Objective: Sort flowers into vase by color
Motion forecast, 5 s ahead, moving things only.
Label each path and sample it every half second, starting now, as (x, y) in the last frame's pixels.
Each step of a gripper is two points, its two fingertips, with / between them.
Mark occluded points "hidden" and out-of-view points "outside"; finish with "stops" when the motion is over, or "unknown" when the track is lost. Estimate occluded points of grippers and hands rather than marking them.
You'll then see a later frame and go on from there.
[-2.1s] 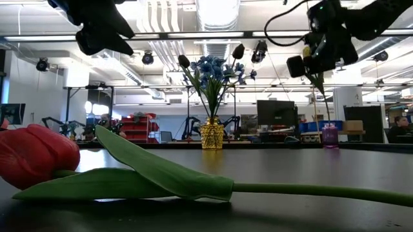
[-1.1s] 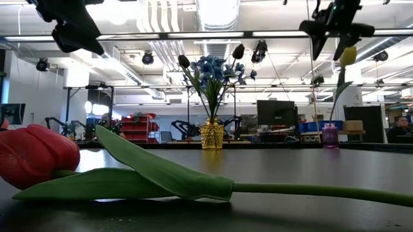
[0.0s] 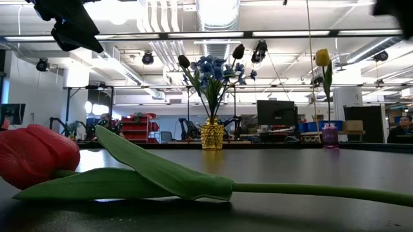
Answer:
yellow tulip: hidden hidden hidden (345, 68) (336, 70) (326, 73) (317, 75) (317, 76) (314, 83) (309, 87) (307, 88)
left gripper: (103, 52)/(99, 33) (101, 50)/(97, 31) (100, 50)/(96, 30) (108, 44)/(106, 25) (112, 44)/(110, 26) (116, 44)/(115, 26) (120, 44)/(119, 26) (120, 44)/(119, 26) (116, 46)/(116, 29) (108, 41)/(106, 23) (105, 39)/(102, 21)
right gripper: outside (381, 45)/(399, 56) (388, 76)/(403, 84) (321, 64)/(328, 64) (316, 61)/(322, 61) (311, 58)/(316, 58) (306, 55)/(310, 54) (306, 57)/(310, 57) (306, 67)/(313, 66) (304, 68)/(324, 64) (282, 22)/(296, 32)

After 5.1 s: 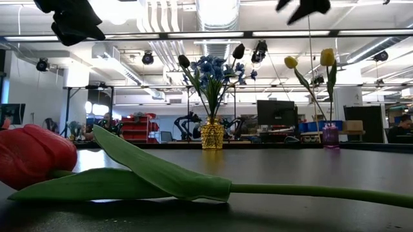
yellow tulip: (307, 88) (307, 88) (307, 88) (307, 88) (307, 88) (307, 88) (307, 88) (307, 88) (307, 88) (308, 93) (319, 98)
red tulip: (159, 174) (159, 174) (159, 174) (153, 174) (159, 160) (217, 88) (275, 16) (306, 22) (306, 52) (307, 46) (310, 57)
left gripper: (105, 39)/(102, 21) (106, 36)/(102, 18) (107, 33)/(102, 15) outside outside outside (121, 31)/(121, 17) (142, 40)/(146, 30) (145, 52)/(150, 44) (132, 50)/(136, 44) (132, 55)/(137, 50)
right gripper: (277, 10)/(288, 24) (245, 22)/(254, 52) (214, 34)/(221, 80) (112, 120)/(128, 143) (16, 203)/(42, 201) outside outside (299, 17)/(304, 17) (299, 44)/(303, 44) (294, 34)/(299, 34) (298, 43)/(303, 43)

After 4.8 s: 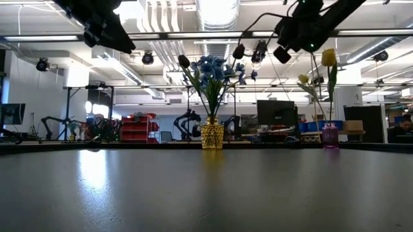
yellow tulip: (331, 84) (336, 85) (339, 86) (343, 88) (346, 88) (347, 86) (344, 85) stops
yellow tulip: (313, 97) (328, 101) (327, 101) (323, 101) (319, 101) stops
red tulip: (309, 52) (312, 64) (311, 69) (308, 76) (307, 81) (304, 86) (303, 88) stops
left gripper: (131, 53)/(136, 48) (134, 59)/(139, 54) (134, 59)/(139, 54) (130, 61)/(136, 55) (128, 58)/(134, 52) (127, 55)/(129, 48) (123, 50)/(124, 39) (120, 45)/(119, 30) outside outside outside
right gripper: (297, 37)/(302, 37) (299, 52)/(304, 51) (299, 55)/(304, 55) (296, 66)/(301, 65) (292, 71)/(297, 70) (287, 76)/(307, 72) (291, 66)/(309, 63) (294, 57)/(311, 54) outside outside outside

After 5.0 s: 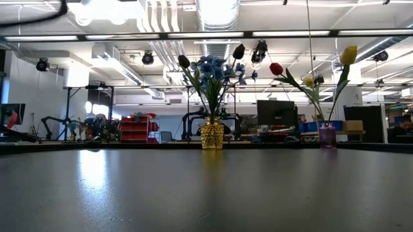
red tulip: hidden (39, 175) (100, 40) hidden hidden hidden hidden hidden hidden (325, 48) (329, 65)
left gripper: outside outside (71, 44)/(79, 39) outside outside outside outside outside outside (135, 64)/(137, 62) (137, 77)/(140, 74)
right gripper: outside outside outside outside outside outside outside outside outside (322, 41)/(327, 41) (328, 55)/(332, 55)

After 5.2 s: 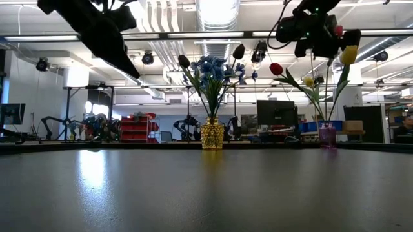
red tulip: (330, 66) (332, 70) (335, 77) (337, 83) (339, 85) stops
left gripper: (137, 79)/(140, 76) (136, 80)/(138, 77) (128, 80)/(130, 77) (122, 78)/(125, 75) (121, 73)/(123, 70) (120, 64)/(122, 62) (112, 46)/(113, 40) (114, 19)/(115, 9) (117, 20)/(117, 11) (121, 27)/(120, 18) (126, 33)/(125, 24)
right gripper: (330, 55)/(334, 55) (332, 61)/(337, 61) (334, 68)/(339, 68) (332, 75)/(340, 73) (328, 75)/(341, 72) (324, 72)/(341, 69) (309, 56)/(328, 56) outside outside outside outside

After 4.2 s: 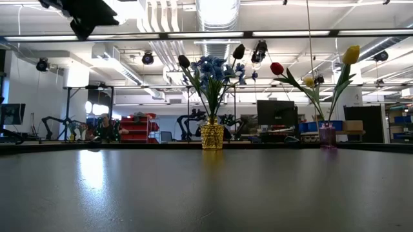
left gripper: (119, 24)/(117, 14) (123, 30)/(122, 20) (128, 36)/(127, 27) (127, 46)/(126, 38) (122, 60)/(120, 54) (118, 65)/(116, 59) (115, 69)/(113, 63) (112, 72)/(109, 66) (113, 75)/(110, 70) (113, 79)/(110, 73) (114, 81)/(111, 75)

